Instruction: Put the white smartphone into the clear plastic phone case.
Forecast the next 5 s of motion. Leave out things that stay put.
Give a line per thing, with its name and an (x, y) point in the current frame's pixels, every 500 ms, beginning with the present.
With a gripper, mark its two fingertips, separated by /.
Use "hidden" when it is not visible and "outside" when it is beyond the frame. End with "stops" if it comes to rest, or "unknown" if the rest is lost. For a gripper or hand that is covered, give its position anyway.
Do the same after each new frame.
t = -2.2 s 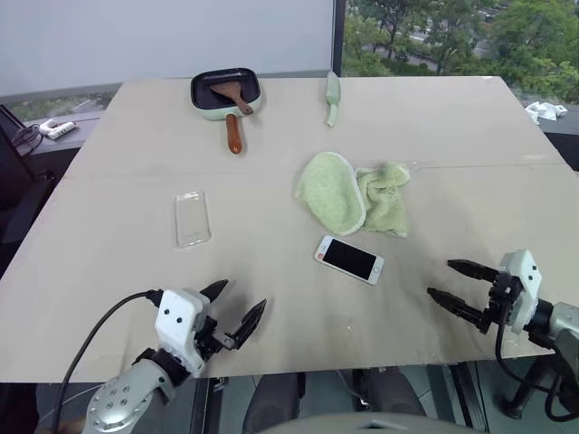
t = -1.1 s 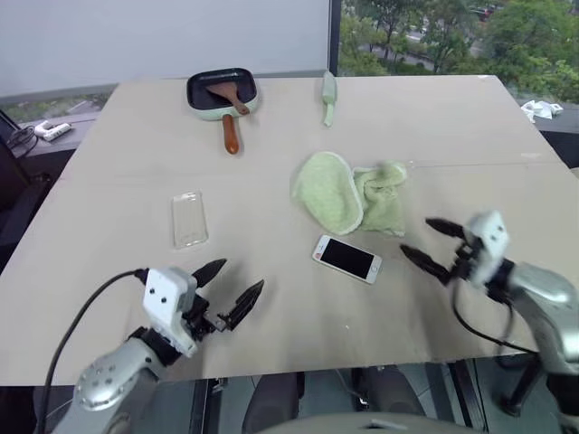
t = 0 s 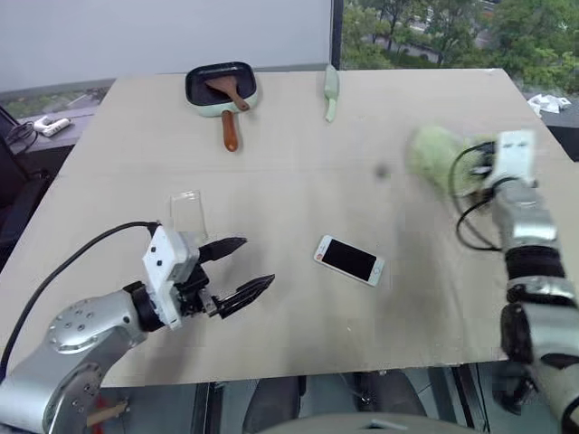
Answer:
light green towel: (455, 165) (484, 164) (489, 172) (493, 175) (493, 175) (493, 175) (493, 175) (493, 175) (497, 177) stops
clear plastic phone case: (188, 218) (176, 225) (182, 222) (186, 220) (185, 220) (192, 217) (229, 205) (246, 204) (249, 204) (249, 207) (256, 223)
left gripper: (247, 240)/(275, 275) (248, 236)/(276, 271) (221, 235)/(249, 268) (184, 234)/(212, 262) (191, 233)/(207, 250) (216, 228)/(219, 231) (253, 198)/(256, 201) (255, 192)/(262, 198) (240, 194)/(255, 212) (235, 206)/(250, 232) (253, 228)/(261, 244)
right gripper: (469, 165)/(474, 171) (486, 131)/(506, 137) (448, 121)/(463, 138) (375, 179)/(356, 210) (369, 196)/(354, 234) (365, 202)/(352, 243) (363, 198)/(350, 240) (362, 196)/(349, 239) (361, 196)/(348, 238) (363, 198)/(349, 239) (364, 200)/(350, 241)

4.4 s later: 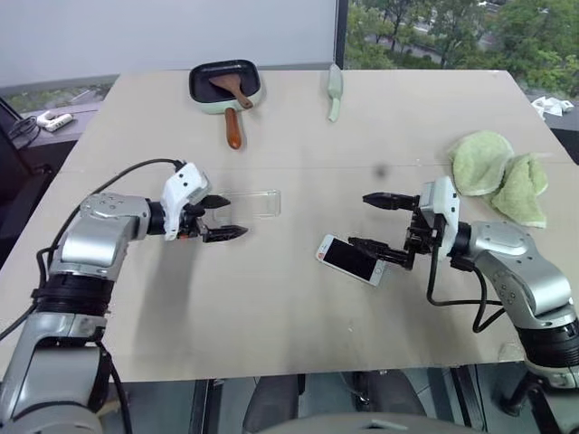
clear plastic phone case: (248, 204) (254, 220) (261, 236) (269, 235) (270, 229) (271, 223) (271, 223) (272, 222) (276, 221) (273, 217) (293, 254)
left gripper: (232, 202)/(248, 230) (249, 223)/(259, 241) (267, 245)/(270, 253) (279, 254)/(279, 258) (272, 246)/(272, 250) (265, 238)/(265, 241) (264, 238)/(264, 241) (274, 206)/(278, 244) (271, 211)/(274, 239) (274, 226)/(274, 230) (289, 265)/(289, 269)

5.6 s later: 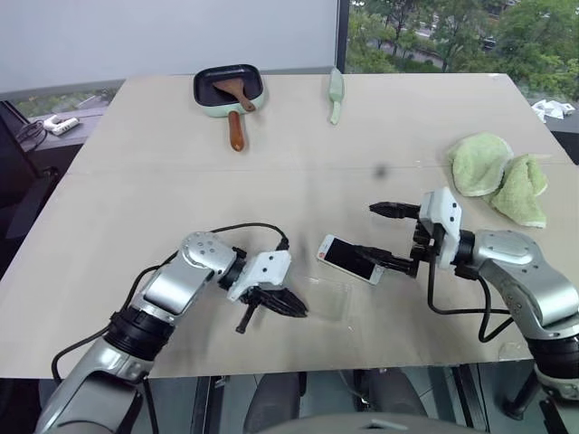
light green towel: (498, 178) (498, 178) (497, 178) (493, 178) (494, 178) (492, 175) (484, 173) stops
clear plastic phone case: (316, 297) (328, 283) (339, 263) (337, 263) (337, 264) (334, 264) stops
white smartphone: (351, 259) (354, 247) (356, 236) (353, 235) (353, 235) (350, 234) (344, 233) stops
left gripper: (308, 311)/(307, 316) (325, 295)/(323, 298) (339, 275)/(339, 278) (335, 266)/(336, 283) (311, 251)/(316, 290) (276, 244)/(286, 284) (265, 225)/(282, 263) (262, 218)/(280, 254) stops
right gripper: (369, 207)/(353, 247) (376, 213)/(362, 254) (389, 221)/(376, 262) (404, 224)/(394, 264) (397, 219)/(386, 257) (379, 216)/(374, 250) (367, 214)/(366, 247) (365, 214)/(364, 247) (365, 216)/(364, 246) (365, 218)/(365, 245) (370, 216)/(370, 247)

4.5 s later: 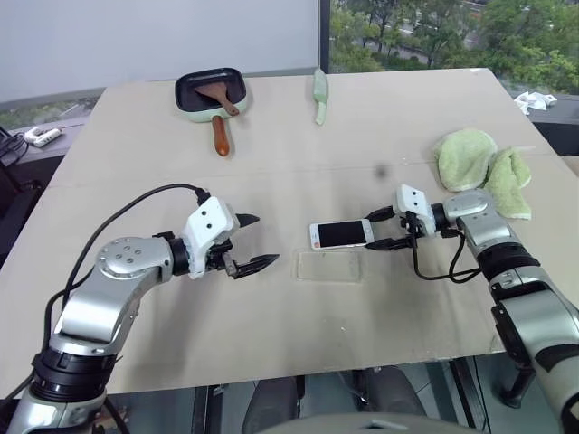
light green towel: (482, 173) (486, 174) (485, 173) (477, 169) (477, 169) (480, 170) (485, 172) (485, 172) (490, 173) (495, 175) (496, 175)
white smartphone: (342, 233) (345, 233) (344, 233) (337, 233) (338, 233) (342, 230) (346, 227) (347, 227) (354, 227) (361, 228) (384, 229)
right gripper: (365, 218)/(365, 245) (370, 216)/(370, 247) (365, 215)/(366, 248) (346, 216)/(349, 250) (343, 217)/(347, 248) (351, 215)/(354, 241) (365, 211)/(367, 239) (359, 207)/(364, 239) (363, 208)/(369, 239) (370, 211)/(378, 239) (393, 214)/(397, 244)

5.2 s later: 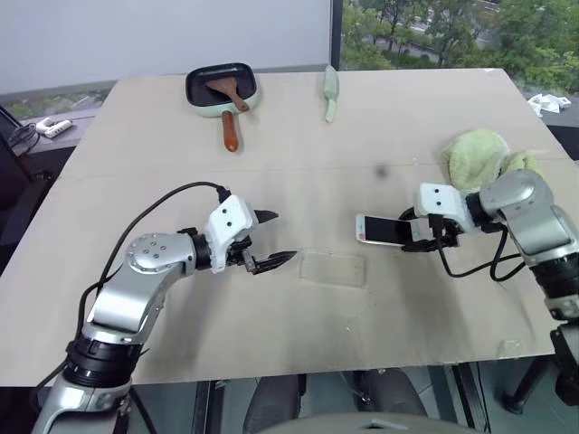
white smartphone: (390, 231) (366, 259) (356, 259) (346, 267) (344, 267) (342, 265) (344, 266) (346, 268) stops
left gripper: (279, 214)/(298, 251) (302, 213)/(314, 254) (301, 230)/(306, 256) (314, 243)/(314, 247) (328, 252)/(328, 256) (325, 259)/(324, 263) (326, 262)/(326, 265) (328, 264)/(327, 267) stops
right gripper: (400, 218)/(401, 249) (379, 243)/(377, 279) (372, 245)/(368, 280) (364, 253)/(361, 287) (361, 253)/(358, 286) (358, 252)/(356, 285) (361, 253)/(358, 286) (363, 254)/(360, 288) (363, 254)/(360, 290) (352, 250)/(349, 288) (329, 258)/(328, 265)

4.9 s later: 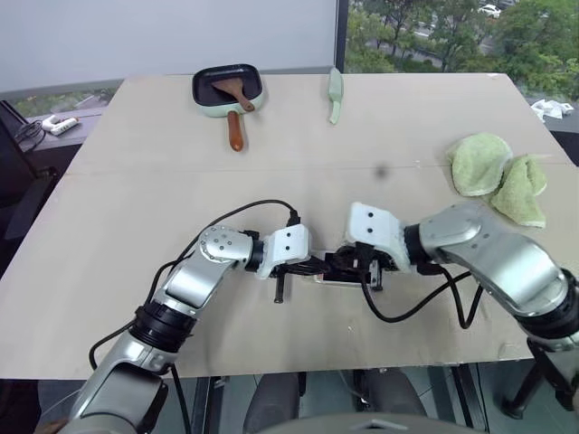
light green towel: (498, 176) (496, 179) (494, 182) (495, 180) (496, 178) (496, 178) (496, 178) (494, 178) (483, 176) (486, 177) (495, 178)
clear plastic phone case: (337, 269) (337, 269) (337, 269) (337, 269) (337, 269) (345, 270) (353, 272) (353, 273) (348, 269) (345, 259) (348, 259)
white smartphone: (348, 269) (349, 269) (349, 269) (349, 269) (349, 269) (357, 270) (361, 272) (354, 272) (349, 267) (345, 257) (348, 257)
left gripper: (330, 266)/(329, 269) (327, 270)/(326, 274) (325, 274)/(324, 278) (305, 258)/(304, 262) (285, 242)/(285, 246) (304, 257)/(304, 261) (318, 266)/(318, 270) (318, 269)/(318, 273) (314, 266)/(314, 270) (312, 249)/(312, 252) (305, 248)/(305, 251)
right gripper: (329, 257)/(328, 264) (329, 261)/(328, 267) (329, 264)/(328, 269) (365, 257)/(364, 261) (401, 250)/(400, 253) (399, 260)/(399, 263) (396, 267)/(396, 271) (389, 267)/(389, 271) (382, 258)/(382, 261) (379, 252)/(379, 256) (391, 238)/(390, 241)

